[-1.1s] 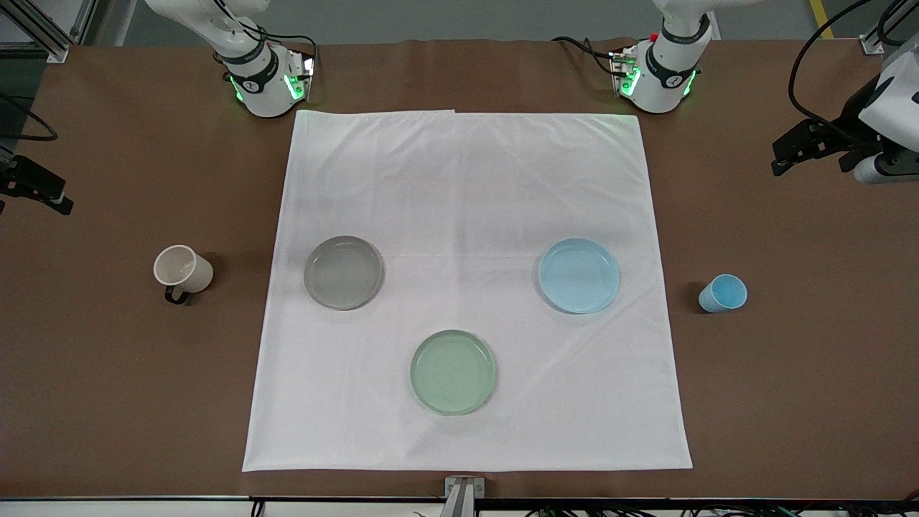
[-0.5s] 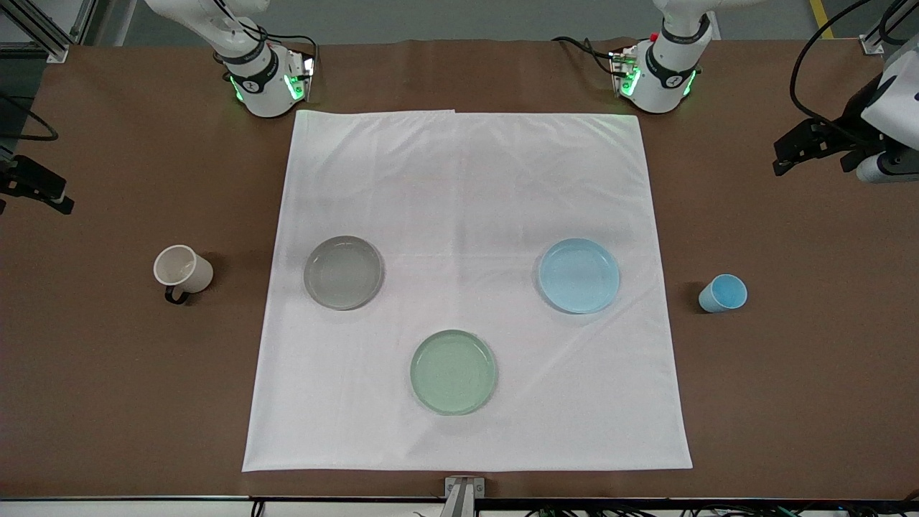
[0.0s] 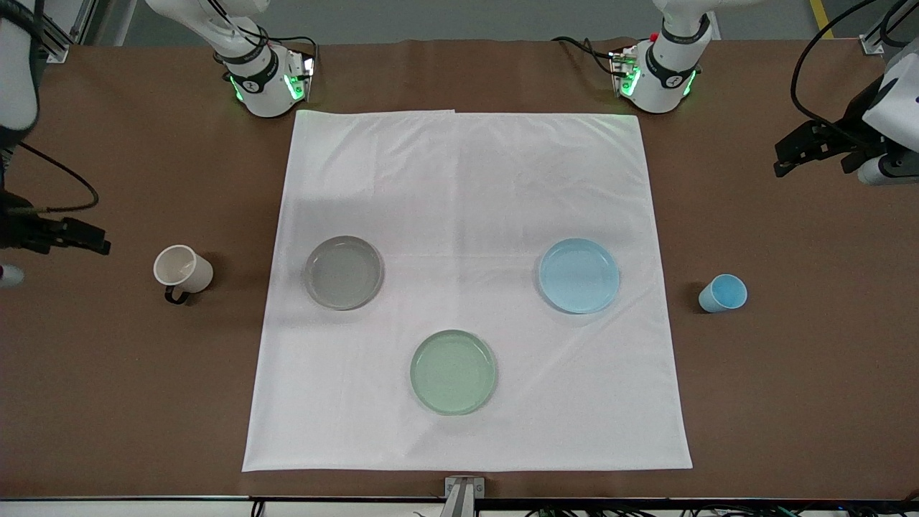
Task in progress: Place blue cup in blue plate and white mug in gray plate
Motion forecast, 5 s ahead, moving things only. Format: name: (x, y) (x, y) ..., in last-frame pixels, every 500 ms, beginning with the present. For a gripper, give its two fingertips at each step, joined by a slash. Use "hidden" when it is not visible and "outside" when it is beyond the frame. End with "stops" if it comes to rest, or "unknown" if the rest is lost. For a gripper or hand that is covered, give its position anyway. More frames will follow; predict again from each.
white mug: (182, 271) (182, 271) (182, 271) (182, 271) (182, 271) (182, 271) (181, 271) (194, 268) (244, 261) (325, 256) (335, 259)
blue cup: (722, 293) (722, 293) (722, 293) (722, 293) (722, 293) (722, 293) (722, 293) (712, 290) (669, 278) (597, 260) (579, 260)
robot's left gripper: (778, 172)/(839, 169) (777, 176)/(838, 173) (778, 181)/(838, 177) (766, 227)/(821, 222) (748, 268)/(792, 262) (733, 282)/(765, 276) (729, 291)/(745, 288) (737, 297)/(739, 297) (675, 279)/(677, 279) (607, 261)/(608, 261) (585, 263)/(593, 261)
robot's right gripper: (50, 248)/(105, 248) (108, 300)/(153, 302) (123, 305)/(164, 308) (140, 301)/(177, 303) (156, 297)/(179, 299) (165, 297)/(177, 298) (168, 298)/(176, 298) (172, 297)/(181, 297) (241, 291)/(249, 290) (314, 288)/(323, 288) (326, 291)/(335, 291)

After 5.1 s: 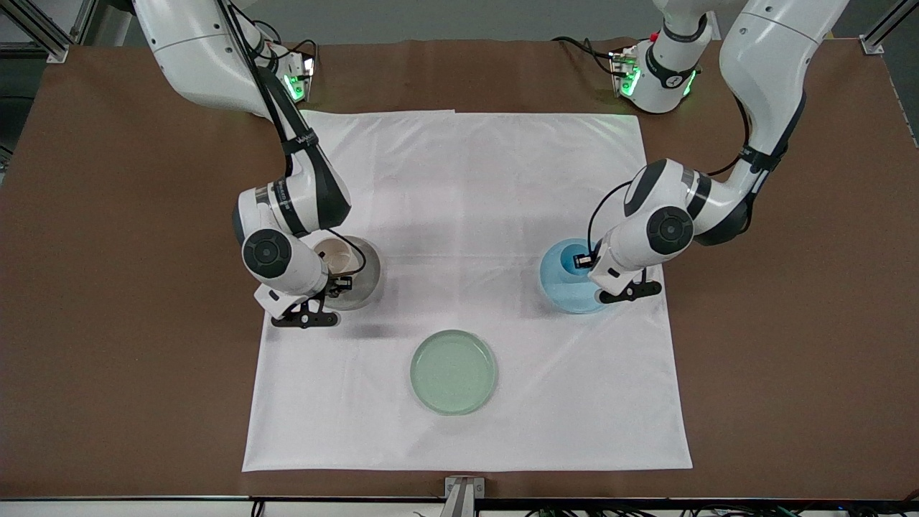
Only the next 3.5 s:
robot's left gripper: (583, 264)/(596, 262) (631, 294)/(672, 283) (742, 269)/(798, 259) (779, 201)/(839, 193) (772, 170)/(831, 164) (756, 167)/(816, 163) (752, 161)/(813, 158) (762, 160)/(823, 156)
robot's right gripper: (327, 291)/(335, 291) (332, 289)/(340, 289) (325, 291)/(341, 290) (282, 261)/(326, 261) (147, 193)/(197, 196) (79, 198)/(128, 201) (46, 213)/(101, 216) (26, 212)/(85, 217)

